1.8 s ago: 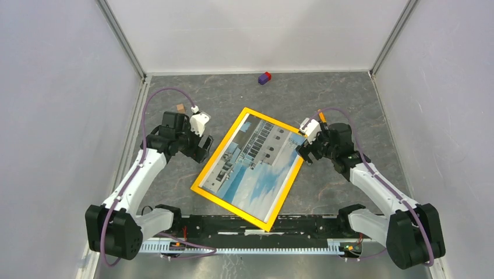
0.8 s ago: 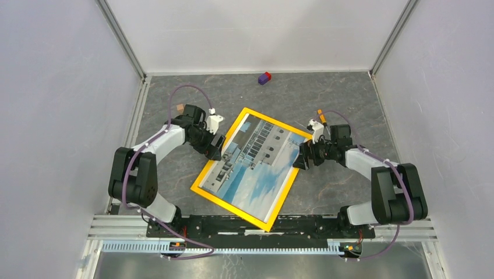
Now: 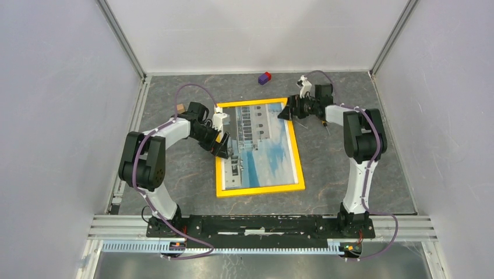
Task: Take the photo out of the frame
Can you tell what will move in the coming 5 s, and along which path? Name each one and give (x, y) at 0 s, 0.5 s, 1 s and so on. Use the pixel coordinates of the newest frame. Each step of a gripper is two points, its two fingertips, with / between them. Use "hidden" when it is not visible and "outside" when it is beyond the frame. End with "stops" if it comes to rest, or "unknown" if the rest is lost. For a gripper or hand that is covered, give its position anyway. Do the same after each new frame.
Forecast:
robot's left gripper: (216, 149)/(228, 157) (204, 149)/(214, 164) (202, 170)/(200, 191) (221, 182)/(214, 202) (242, 186)/(237, 205) (265, 174)/(262, 194) (249, 167)/(248, 188) (255, 172)/(255, 192) (260, 165)/(263, 179) (256, 159)/(259, 175) (260, 169)/(260, 172)
robot's right gripper: (278, 116)/(289, 113) (279, 112)/(292, 108) (284, 124)/(298, 120) (273, 123)/(287, 118) (257, 116)/(269, 107) (247, 116)/(257, 105) (288, 122)/(302, 113) (301, 149)/(316, 143) (296, 142)/(310, 138) (291, 140)/(305, 137) (297, 145)/(309, 141)

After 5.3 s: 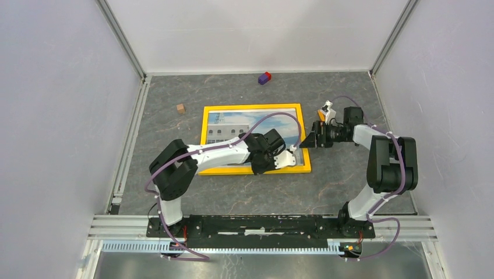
yellow picture frame with photo: (254, 139) (253, 142) (252, 142) (252, 140) (254, 139) (261, 130) (275, 103) (274, 88) (261, 108) (258, 128) (259, 134)
robot's left gripper: (261, 169)/(262, 172) (261, 171)/(261, 174) (260, 173)/(260, 176) (260, 172)/(260, 175) (261, 162)/(263, 175) (227, 126)/(240, 143) (185, 115)/(207, 121) (167, 117)/(190, 116) (166, 118)/(188, 115) (164, 119)/(186, 115) (169, 119)/(190, 116)
robot's right gripper: (300, 145)/(309, 144) (296, 151)/(301, 155) (290, 151)/(293, 157) (290, 148)/(290, 152) (293, 154)/(294, 156) (300, 142)/(301, 143) (312, 117)/(314, 116) (308, 106)/(312, 101) (293, 131)/(295, 125) (285, 152)/(285, 147) (280, 164)/(281, 156)

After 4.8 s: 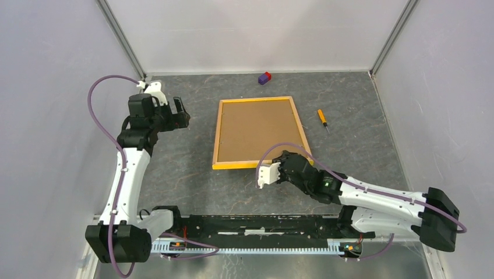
yellow picture frame with photo: (259, 132) (258, 138) (258, 140) (258, 141) (257, 141) (255, 142) stops
orange-handled screwdriver: (323, 121) (323, 121) (323, 121) hidden (323, 121) (323, 121) (323, 121) (323, 121) (317, 122) (290, 115) (261, 120)
robot's left gripper: (167, 119)/(188, 116) (172, 120)/(193, 117) (178, 122)/(198, 120) (192, 133)/(210, 137) (203, 141)/(219, 144) (214, 144)/(229, 150) (211, 138)/(227, 144) (200, 115)/(219, 124) (200, 112)/(219, 120) (209, 106)/(226, 115) (225, 117)/(236, 123)
robot's right gripper: (282, 158)/(283, 152) (279, 178)/(279, 165) (273, 195)/(271, 173) (281, 161)/(287, 141) (291, 155)/(299, 144) (287, 161)/(295, 151) (307, 139)/(320, 130) (321, 129)/(331, 122) (324, 131)/(324, 131) (306, 115)/(306, 115) (268, 126)/(268, 126)

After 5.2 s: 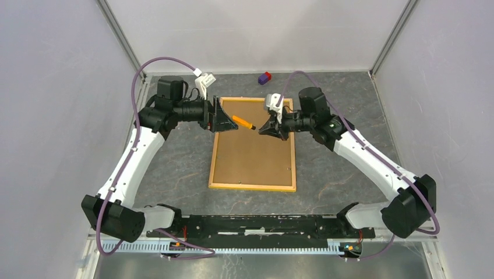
orange-handled screwdriver: (250, 126) (240, 127) (240, 127) (229, 134) (215, 143) (211, 148) (209, 151) hidden hidden hidden hidden
robot's left gripper: (228, 121)/(237, 126) (234, 127)/(237, 128) (235, 126)/(239, 126) (235, 127)/(237, 127) (216, 140)/(219, 142) (210, 149)/(212, 152) (211, 148)/(213, 150) (214, 149)/(216, 151) stops
robot's right gripper: (259, 131)/(259, 131) (249, 131)/(249, 131) (249, 131)/(249, 131) (249, 137)/(251, 127) (273, 149)/(279, 134) (270, 182)/(270, 165) (269, 190)/(268, 173) (272, 189)/(271, 175) stops

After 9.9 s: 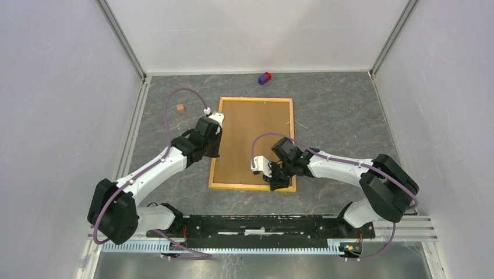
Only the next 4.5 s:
robot's left gripper: (215, 149)/(219, 150) (223, 154)/(226, 155) (219, 154)/(222, 155) (210, 152)/(212, 154) (211, 154)/(212, 157) (207, 154)/(208, 156) (207, 154)/(209, 156) (212, 153)/(213, 156) (214, 154)/(215, 157) (218, 155)/(219, 158)

